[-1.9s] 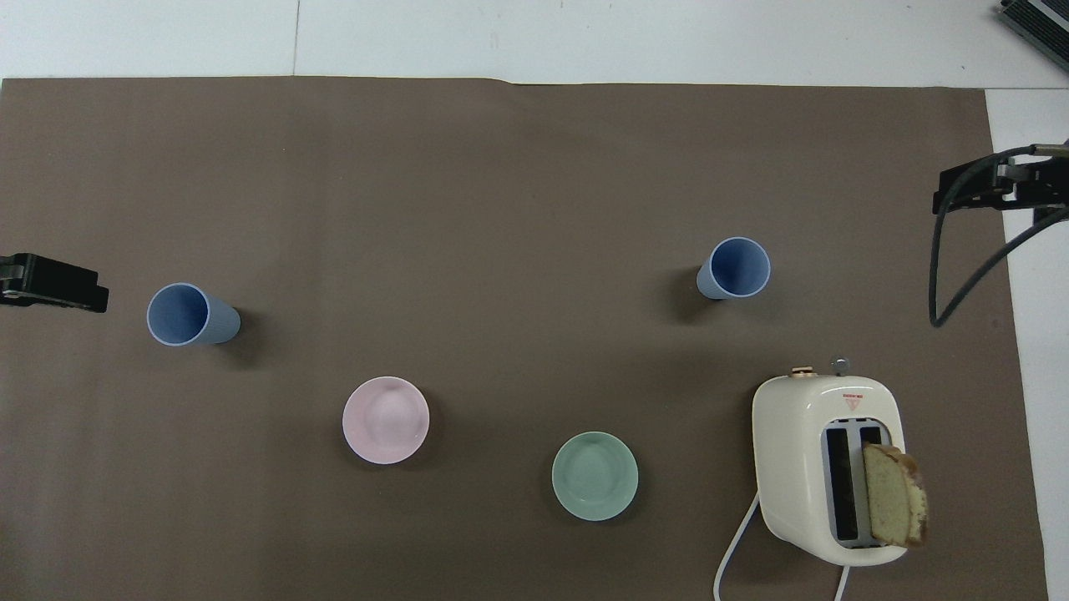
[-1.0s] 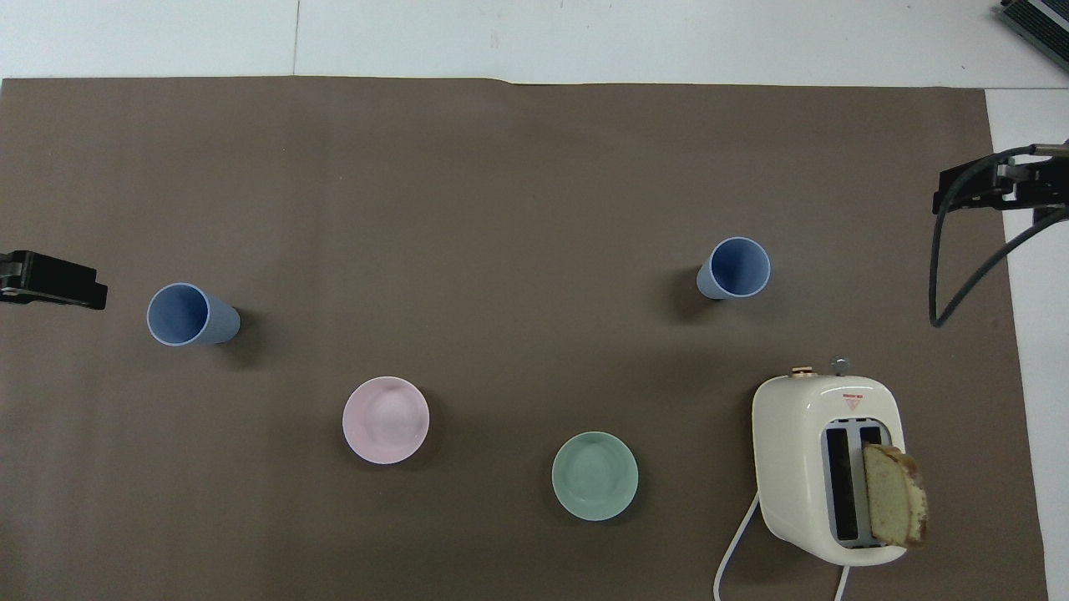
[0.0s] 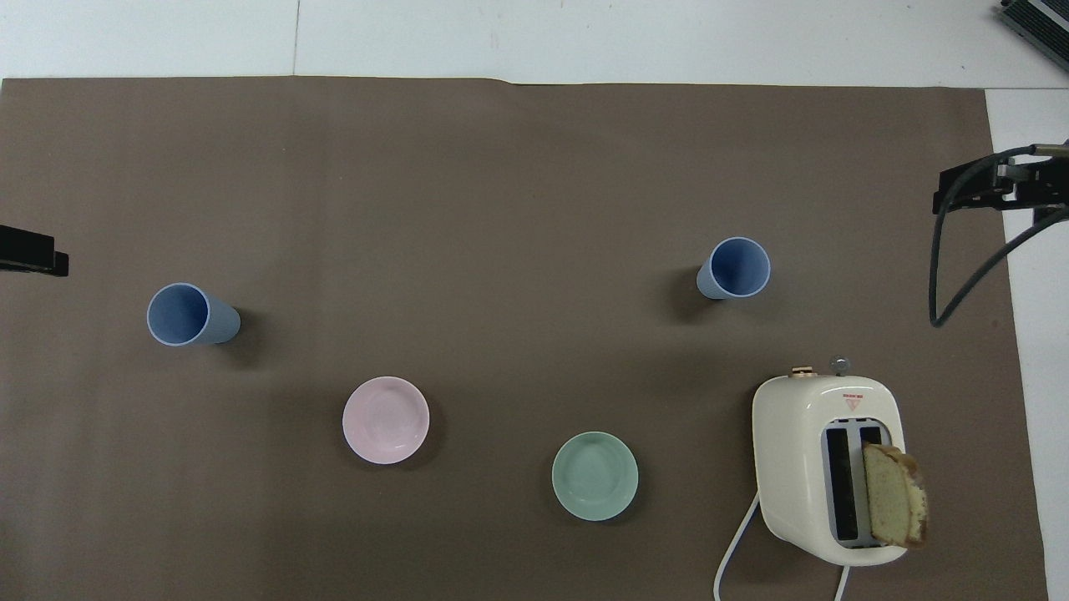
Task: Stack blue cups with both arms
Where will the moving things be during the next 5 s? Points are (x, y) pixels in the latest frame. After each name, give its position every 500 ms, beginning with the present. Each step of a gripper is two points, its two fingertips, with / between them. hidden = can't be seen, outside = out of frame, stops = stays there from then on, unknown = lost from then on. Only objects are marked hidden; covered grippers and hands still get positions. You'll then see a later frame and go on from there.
blue cup: (190, 316) (190, 316) (190, 316) (190, 316) (191, 314) (202, 301) (254, 260) (348, 256) (434, 265) (474, 274) (481, 280)
robot's left gripper: (54, 263)/outside (41, 275)/outside (130, 305)/(62, 314) (164, 306)/(101, 315) (180, 314)/(138, 321) (157, 298)/(154, 298) (195, 250)/(192, 251) (332, 265)/(330, 266) (433, 277)/(431, 278) (452, 280)/(450, 281) (458, 284)/(455, 285)

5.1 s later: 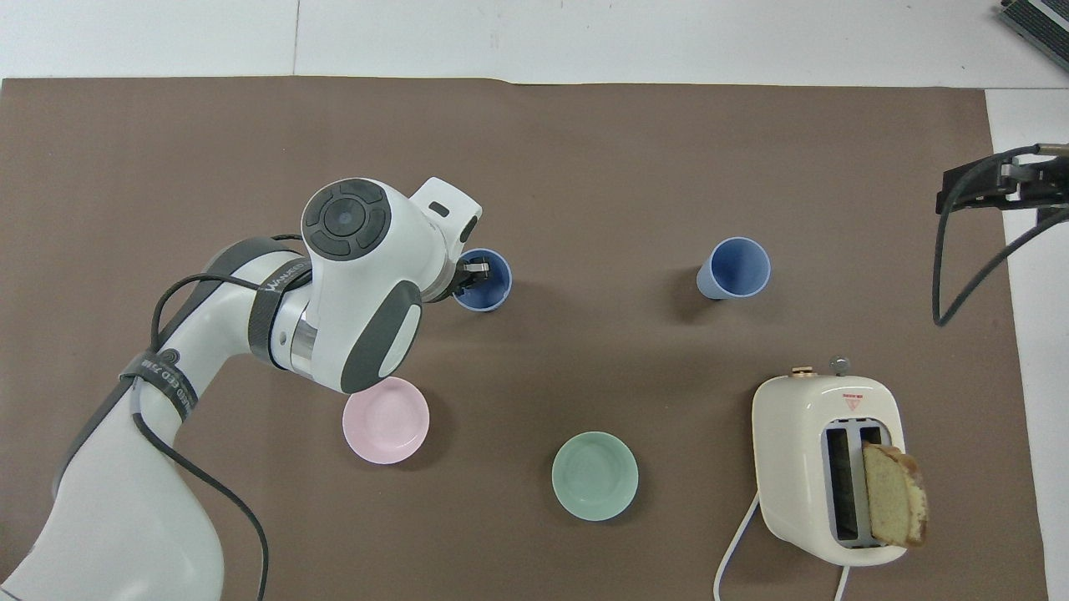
blue cup: (733, 269) (733, 269) (733, 269) (733, 269) (733, 269) (733, 269) (737, 266) (739, 244) (679, 229) (587, 240) (499, 260)
robot's left gripper: (458, 284)/(455, 284) (466, 270)/(420, 279) (363, 250)/(291, 261) (247, 251)/(167, 254) (171, 278)/(81, 276) (141, 296)/(45, 293) stops
robot's right gripper: (1040, 213)/(945, 203) (1034, 213)/(940, 203) (942, 218)/(864, 203) (823, 256)/(756, 247) (820, 275)/(758, 267) (805, 272)/(747, 265) (775, 270)/(757, 269) (773, 252)/(769, 252) (712, 228)/(708, 228) (612, 246)/(607, 246) (524, 267)/(520, 266)

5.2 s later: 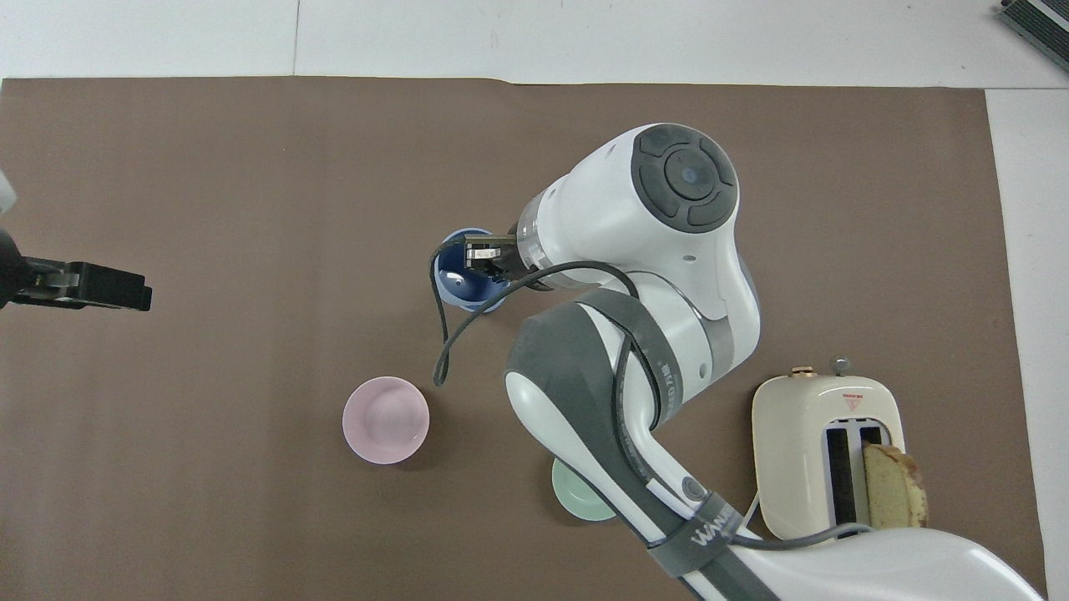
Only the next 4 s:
robot's right gripper: (505, 273)/(501, 273) (514, 267)/(510, 267) (519, 279)/(515, 279) (521, 281)/(517, 280) (531, 278)/(507, 276) (551, 275)/(499, 271) (613, 253)/(548, 249) (766, 221)/(696, 222) (914, 224)/(833, 223)

